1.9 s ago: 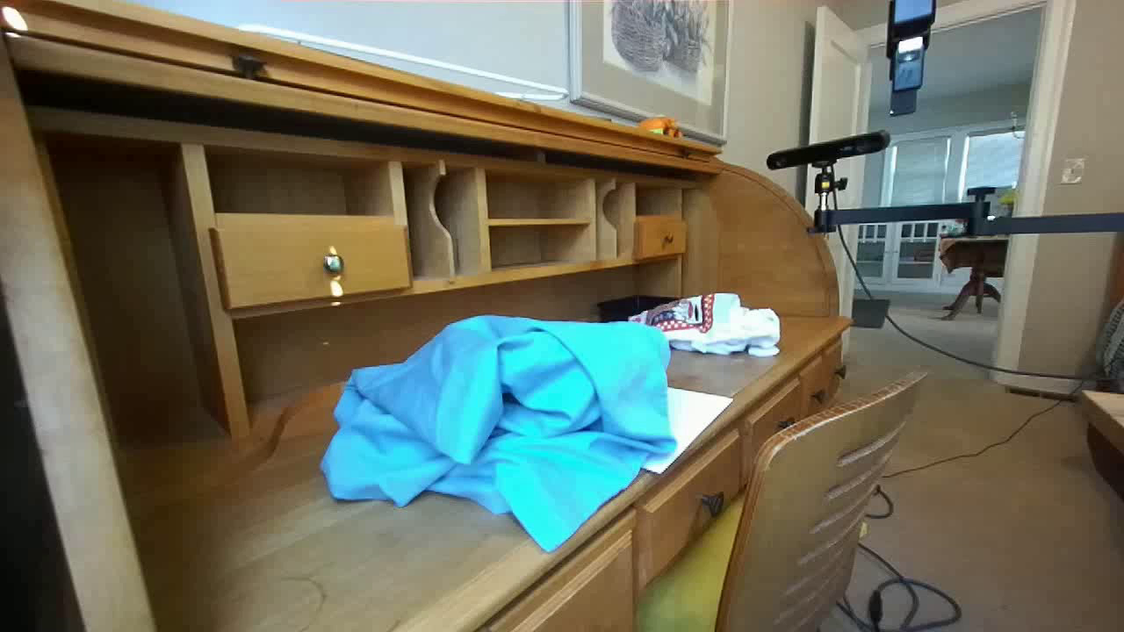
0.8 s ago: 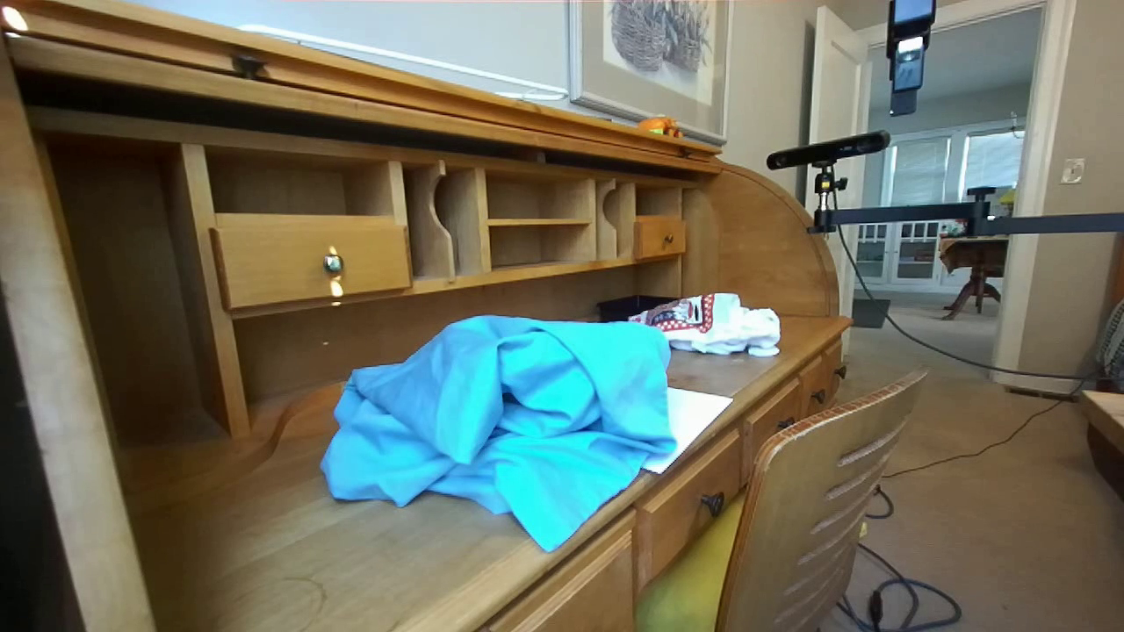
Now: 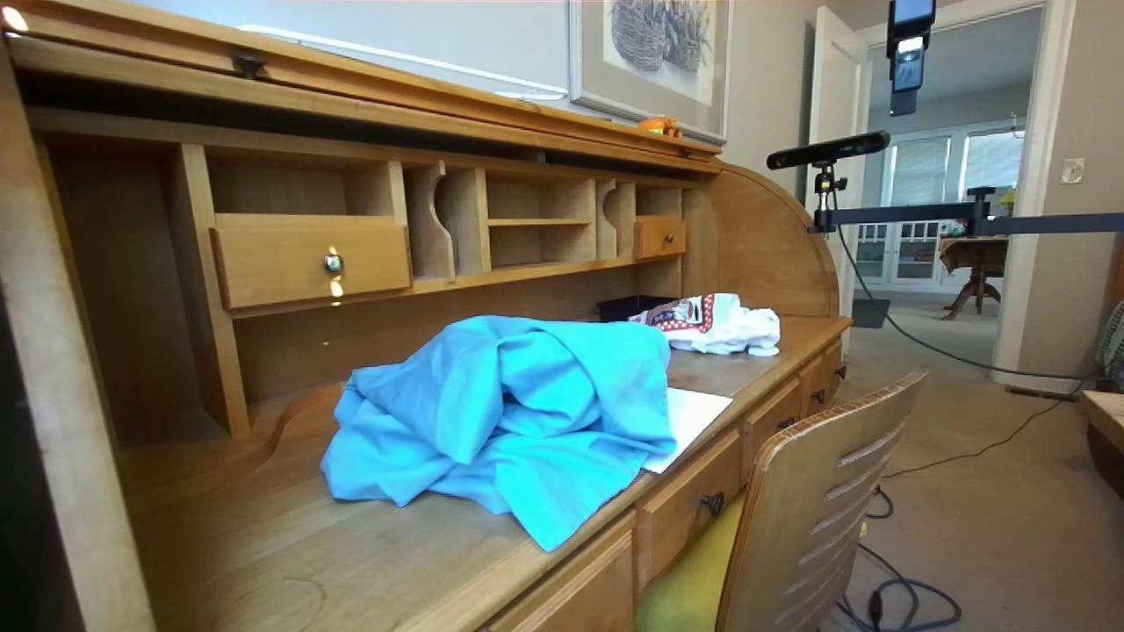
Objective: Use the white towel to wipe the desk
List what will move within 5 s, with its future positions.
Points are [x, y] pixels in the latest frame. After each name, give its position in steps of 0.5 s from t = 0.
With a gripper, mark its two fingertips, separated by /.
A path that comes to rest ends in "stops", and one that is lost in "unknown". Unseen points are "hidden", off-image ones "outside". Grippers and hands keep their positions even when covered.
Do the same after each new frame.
white towel with red print: [706, 327] [706, 327] [706, 327] [706, 327] [706, 327] [706, 327] [706, 327] [706, 328] [705, 327] [704, 322] [704, 298]
gripper: [902, 113]/[904, 93] [836, 150]/[809, 138] [772, 215]/[726, 211] [747, 250]/[699, 249] [742, 270]/[696, 272] [740, 280]/[696, 283] [738, 303]/[696, 309] [735, 308]/[695, 315] [720, 320]/[699, 323] [697, 303]/[694, 304] [703, 266]/[699, 267]

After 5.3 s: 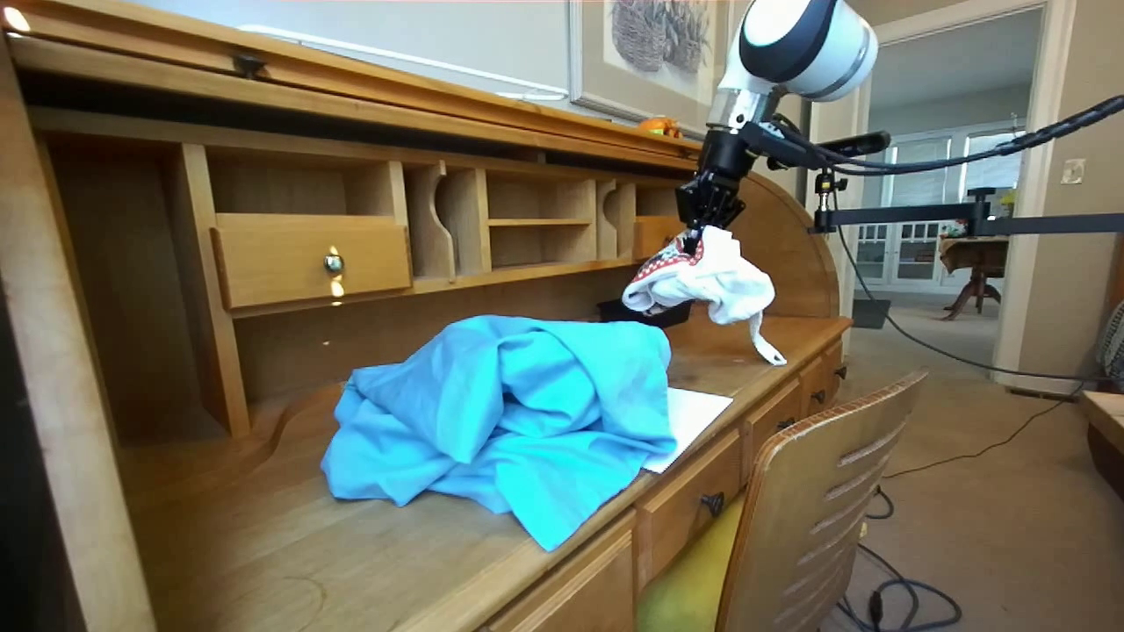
white towel with red print: [704, 283] [678, 293] [667, 316] [663, 327] [650, 346] [640, 352] [634, 352] [630, 351] [623, 351] [617, 351] [608, 350]
gripper: [695, 254]/[691, 254] [670, 260]/[667, 258] [658, 289]/[654, 288] [656, 293]/[652, 292] [637, 330]/[634, 329] [629, 358]/[625, 358] [607, 351]/[603, 351] [616, 357]/[613, 357] [649, 365]/[645, 365] [631, 361]/[628, 361] [594, 345]/[590, 345]

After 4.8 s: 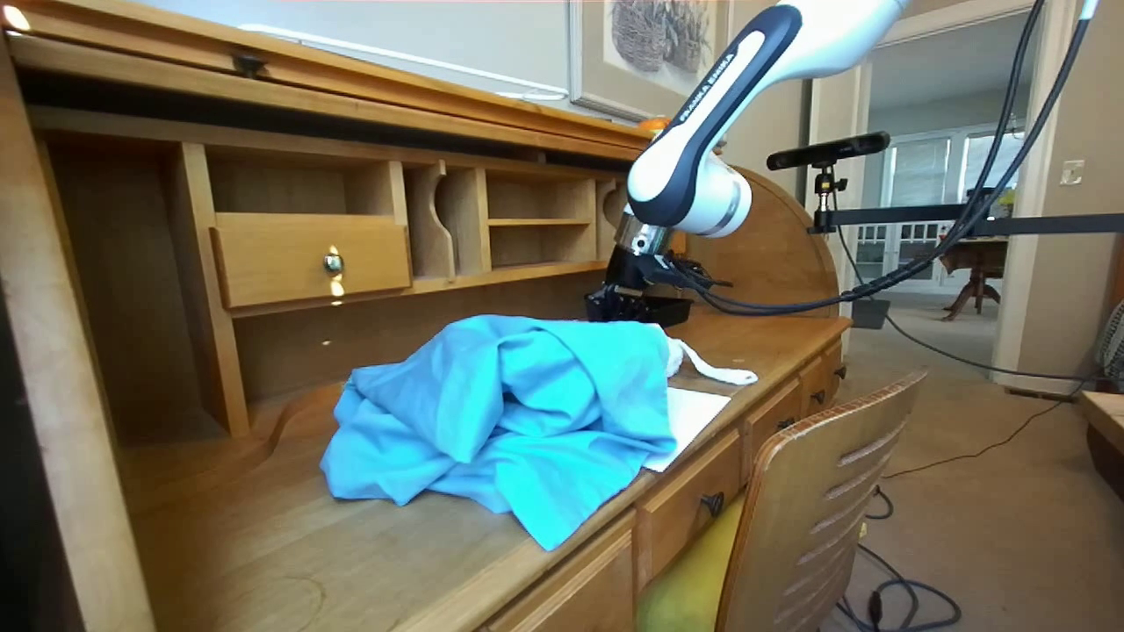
white towel with red print: [613, 351] [604, 348] [630, 351] [650, 358] [640, 356] [622, 352] [608, 348] stops
gripper: [604, 351]/[601, 351] [596, 350]/[593, 350] [622, 356]/[619, 357] [643, 367]/[640, 368] [597, 352]/[594, 352] [596, 342]/[593, 342] [607, 353]/[604, 353] [637, 366]/[633, 367] [610, 359]/[606, 359] [584, 342]/[580, 342] [598, 350]/[595, 350]

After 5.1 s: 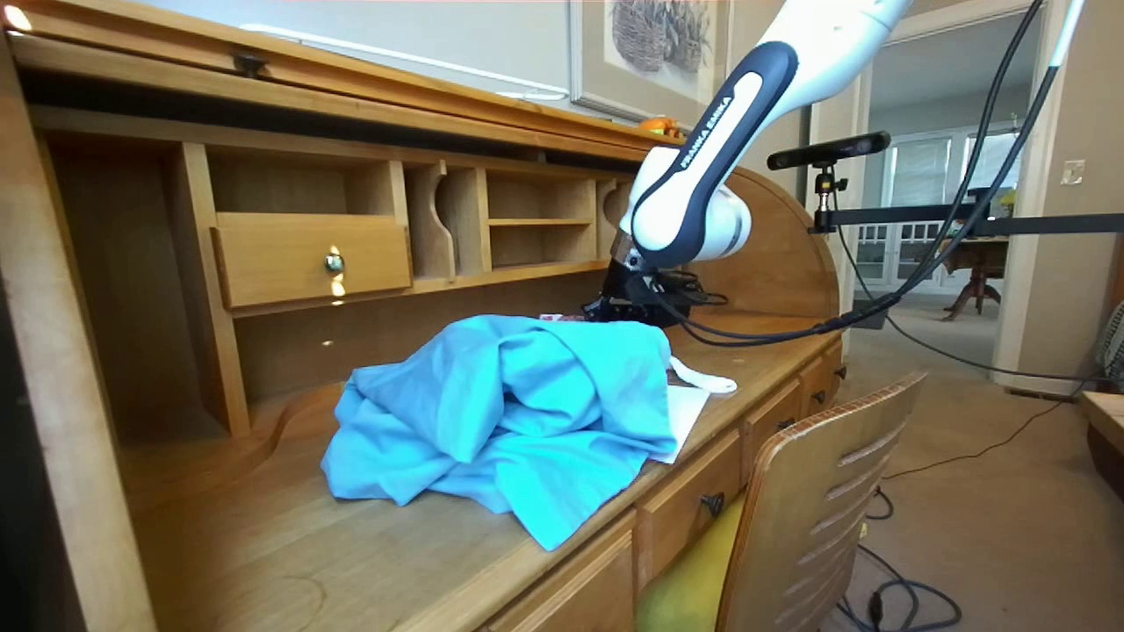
white towel with red print: [604, 349] [623, 356] [628, 359] [604, 352] [609, 353] [636, 359] [672, 352] [690, 330] [694, 311] [694, 325] [691, 332]
gripper: [603, 352]/[599, 352] [639, 362]/[635, 363] [619, 359]/[615, 359] [594, 346]/[590, 346] [609, 352]/[605, 352] [643, 361]/[638, 362] [679, 338]/[675, 339] [679, 270]/[675, 271] [686, 259]/[682, 260] [686, 298]/[682, 300] [688, 323]/[677, 328]

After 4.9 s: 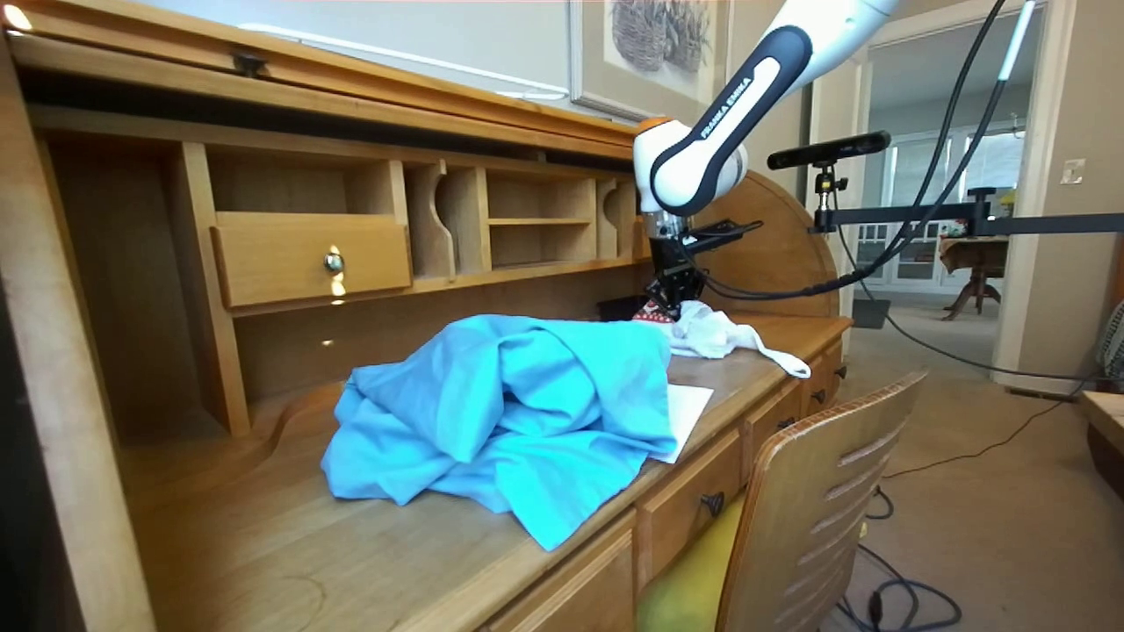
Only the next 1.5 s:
gripper: [687, 321]/[681, 323] [680, 309]/[655, 319] [681, 281]/[649, 295] [676, 281]/[643, 286]

